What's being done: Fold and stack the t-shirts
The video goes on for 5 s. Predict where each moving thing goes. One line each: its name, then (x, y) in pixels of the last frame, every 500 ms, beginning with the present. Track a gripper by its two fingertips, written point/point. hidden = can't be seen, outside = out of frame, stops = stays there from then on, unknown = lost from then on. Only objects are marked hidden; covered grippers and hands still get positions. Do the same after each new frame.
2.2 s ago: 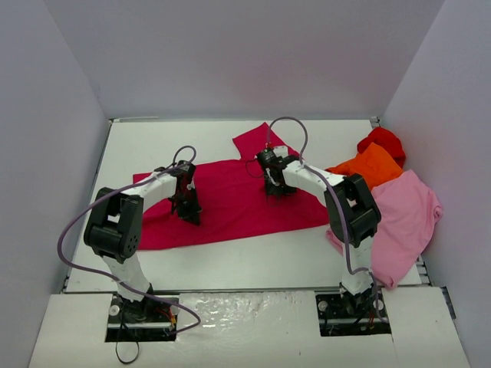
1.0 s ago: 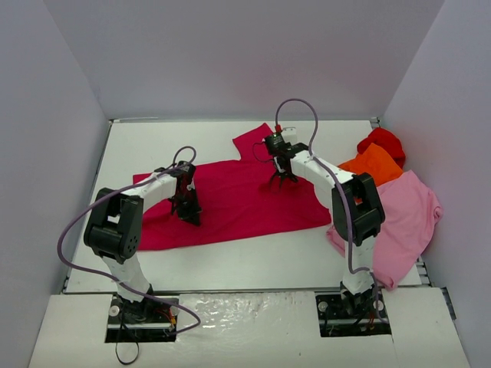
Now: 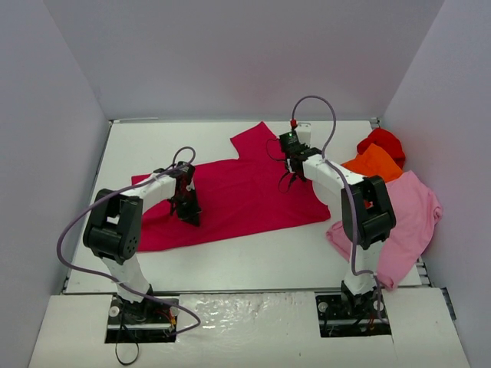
robot's left gripper: (198, 225)/(198, 225) (194, 209)/(194, 209) (186, 221)/(186, 221) (173, 214)/(173, 214) (154, 213)/(154, 213) (150, 206)/(150, 206) (162, 217)/(162, 217) (140, 210)/(147, 205) (147, 222)/(153, 218) (154, 220)/(157, 218) (151, 206)/(151, 206)
robot's right gripper: (297, 166)/(297, 166) (298, 203)/(298, 203) (282, 190)/(282, 190) (282, 187)/(282, 187) (290, 182)/(290, 182) stops

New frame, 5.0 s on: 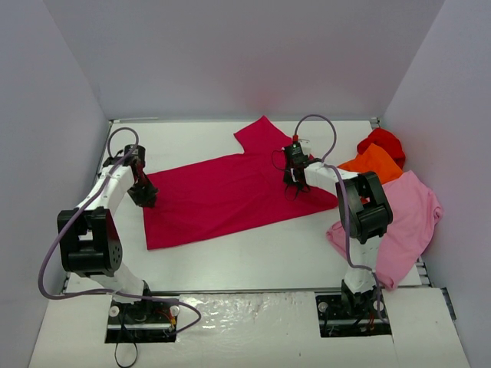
crimson t-shirt: (236, 189) (236, 189) (236, 189) (237, 189) (238, 190) (240, 191) (240, 191) (240, 205) (238, 211) (233, 208) (229, 202)
robot's left gripper: (151, 206)/(151, 206) (150, 208)/(150, 208) (154, 196)/(154, 196) (185, 216)/(185, 216) (173, 215)/(173, 215) (174, 204)/(174, 204) (192, 195)/(192, 195) (185, 215)/(185, 215) (175, 217)/(175, 217) (173, 220)/(173, 220) (170, 221)/(170, 221)
robot's right gripper: (291, 181)/(291, 181) (291, 181)/(291, 181) (291, 181)/(291, 181) (291, 181)/(291, 181) (291, 181)/(291, 181) (293, 180)/(293, 180) (289, 180)/(289, 180) (288, 200)/(288, 200) (289, 219)/(289, 219) (283, 202)/(283, 202) (280, 181)/(280, 181)

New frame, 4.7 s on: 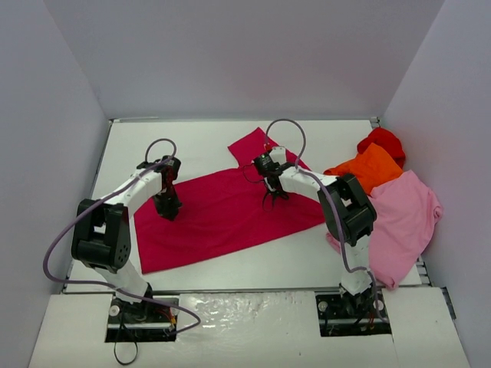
crimson t-shirt: (231, 207) (229, 200) (229, 199) (228, 198) (227, 197) (226, 195) (224, 201) (223, 207) stops
robot's left gripper: (171, 220)/(171, 220) (167, 226)/(167, 226) (170, 232)/(170, 232) (159, 221)/(159, 221) (147, 220)/(147, 220) (152, 207)/(152, 207) (153, 208)/(153, 208) (151, 208)/(151, 208) (133, 196)/(144, 190) (132, 200)/(143, 194) (120, 202)/(129, 196)
robot's right gripper: (280, 190)/(280, 190) (281, 178)/(287, 178) (296, 197)/(296, 197) (296, 206)/(296, 206) (295, 207)/(295, 207) (293, 207)/(293, 207) (288, 227)/(288, 227) (271, 232)/(289, 232) (270, 157)/(289, 159) (256, 153)/(273, 151) (262, 151)/(278, 147)

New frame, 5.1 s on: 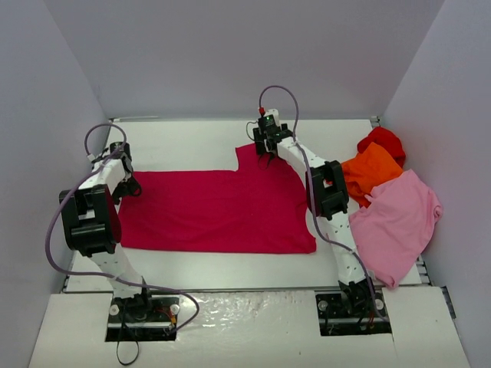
robot's left gripper: (118, 203)/(127, 197) (111, 200)/(120, 193) (117, 191)/(119, 190) (113, 192)/(120, 187) (108, 192)/(122, 182) (113, 177)/(126, 166) (118, 177)/(130, 165) (121, 176)/(132, 164) (125, 178)/(135, 167) (133, 177)/(135, 176) (129, 180)/(129, 180)
robot's right gripper: (265, 149)/(281, 146) (268, 143)/(284, 141) (267, 142)/(271, 141) (269, 141)/(270, 141) (270, 141)/(272, 141) stops

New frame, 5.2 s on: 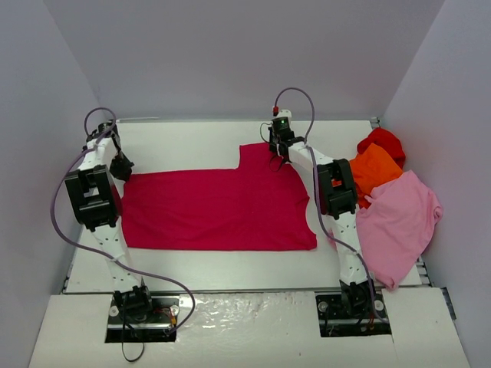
crimson t-shirt: (223, 205) (223, 205) (221, 205) (220, 208) (219, 213) (218, 219) (219, 221) (224, 224) stops
robot's left gripper: (127, 179)/(127, 179) (130, 173)/(130, 173) (128, 179)/(128, 179) (127, 183)/(127, 183) (126, 187)/(126, 187) (123, 200)/(123, 200) (117, 207)/(118, 206) (114, 212)/(120, 210) (102, 219)/(129, 205) (119, 208)/(145, 196) (132, 209)/(157, 198)
robot's right gripper: (274, 144)/(274, 144) (278, 148)/(278, 148) (278, 148)/(278, 148) (279, 144)/(279, 144) (276, 156)/(276, 156) (297, 179)/(297, 179) (304, 187)/(304, 187) (307, 198)/(307, 198) (305, 201)/(319, 201) (280, 204)/(292, 204) (271, 205)/(282, 204)

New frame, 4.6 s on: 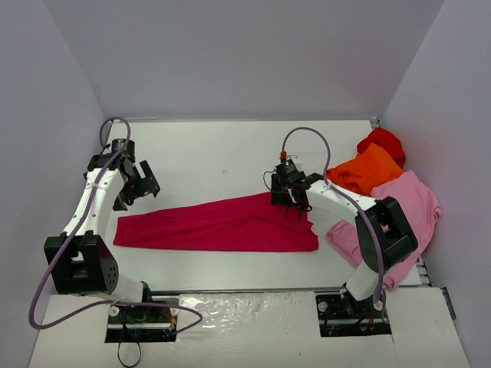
robot's left gripper: (127, 208)/(152, 197) (132, 209)/(158, 199) (136, 209)/(161, 199) (136, 209)/(161, 199) stops
robot's right gripper: (276, 202)/(287, 202) (273, 204)/(280, 204) (277, 202)/(278, 202) (282, 204)/(282, 204) (284, 213)/(284, 213) (282, 234)/(282, 234) (268, 261)/(275, 260) (283, 234)/(288, 234) (280, 236)/(286, 235) (288, 245)/(293, 245) (287, 236)/(292, 236)

